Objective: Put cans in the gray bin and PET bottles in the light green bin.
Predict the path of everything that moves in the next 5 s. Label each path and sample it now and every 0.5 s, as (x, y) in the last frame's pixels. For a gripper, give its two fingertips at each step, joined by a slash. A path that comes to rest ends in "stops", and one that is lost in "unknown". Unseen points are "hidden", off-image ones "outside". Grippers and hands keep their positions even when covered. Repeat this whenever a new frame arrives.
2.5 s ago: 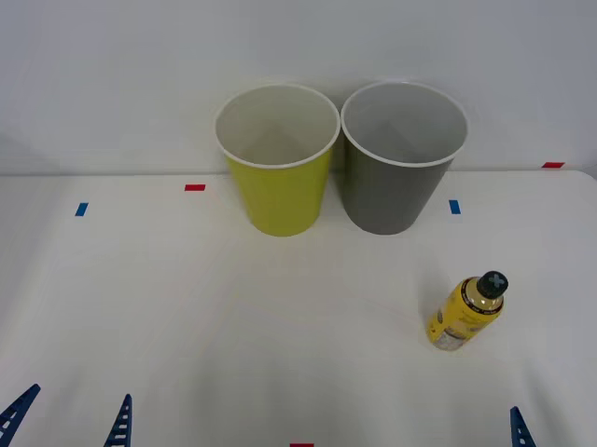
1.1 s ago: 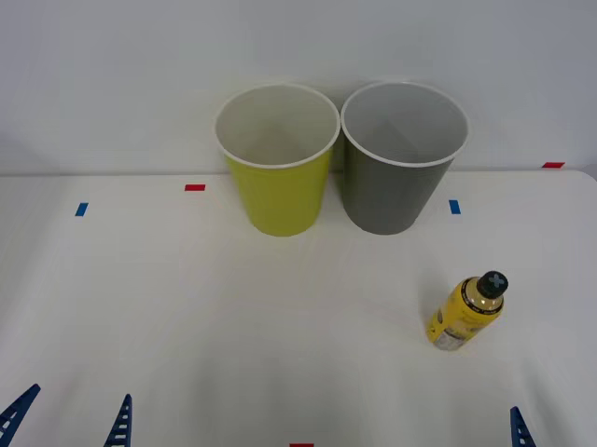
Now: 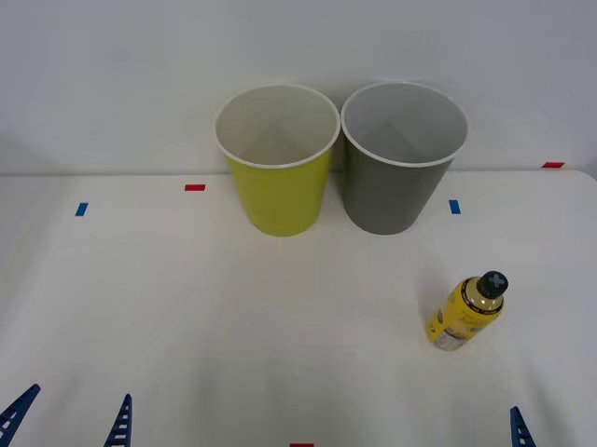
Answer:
yellow PET bottle with black cap: (466, 312) (466, 312) (466, 312) (466, 312) (466, 312) (466, 312) (466, 312) (466, 312) (469, 311) (475, 309) (480, 292)
robot's right gripper: (519, 412)/outside (509, 412)/(590, 407) (480, 410)/(562, 398) (453, 390)/(528, 372) (454, 373)/(529, 359) (445, 343)/(517, 334) (445, 314)/(516, 306) (437, 292)/(505, 284) (449, 289)/(494, 284) (467, 287)/(479, 286) (470, 264)/(483, 263)

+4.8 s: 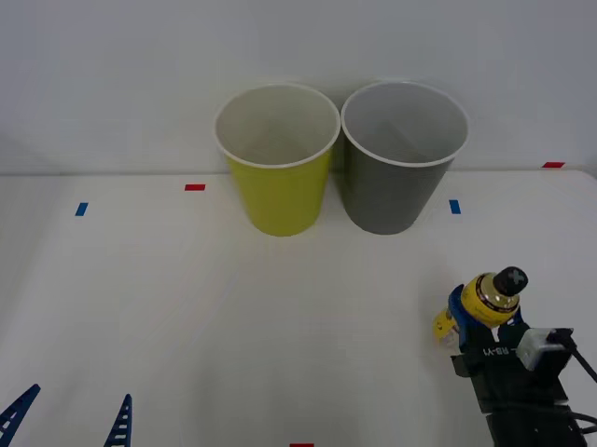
yellow PET bottle with black cap: (479, 308) (482, 268) (486, 227) (489, 188) (483, 164) (464, 137) (425, 102) (360, 63) (295, 23) (264, 10) (263, 13)
robot's right gripper: (467, 279)/(480, 278) (476, 241)/(489, 240) (482, 192)/(497, 189) (469, 161)/(484, 157) (467, 138)/(482, 137) (448, 123)/(463, 122) (409, 38)/(426, 37) outside outside outside outside

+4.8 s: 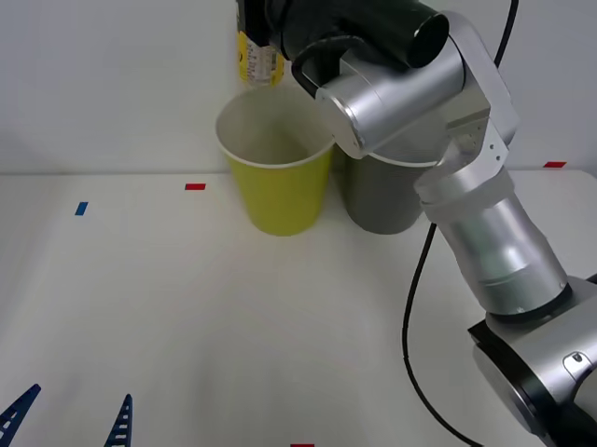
yellow PET bottle with black cap: (259, 13) (268, 23) (279, 156) (270, 173) (268, 179) stops
robot's right gripper: outside outside outside outside outside outside (468, 35)/(567, 34) (551, 120)/outside (568, 150)/outside (565, 243)/outside (554, 276)/outside

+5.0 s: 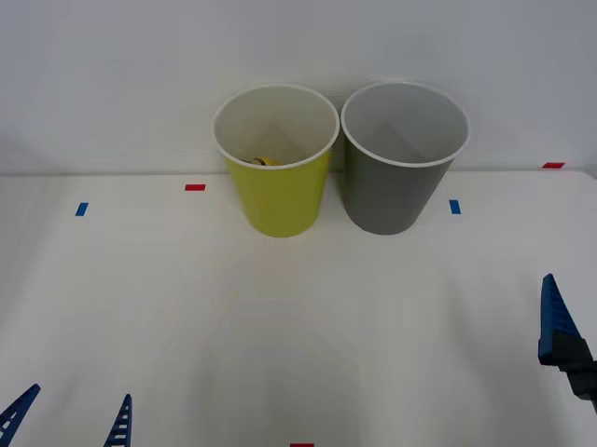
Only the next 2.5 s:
robot's right gripper: (554, 276)/outside (549, 354)/outside (547, 405)/outside (541, 410)/outside stops

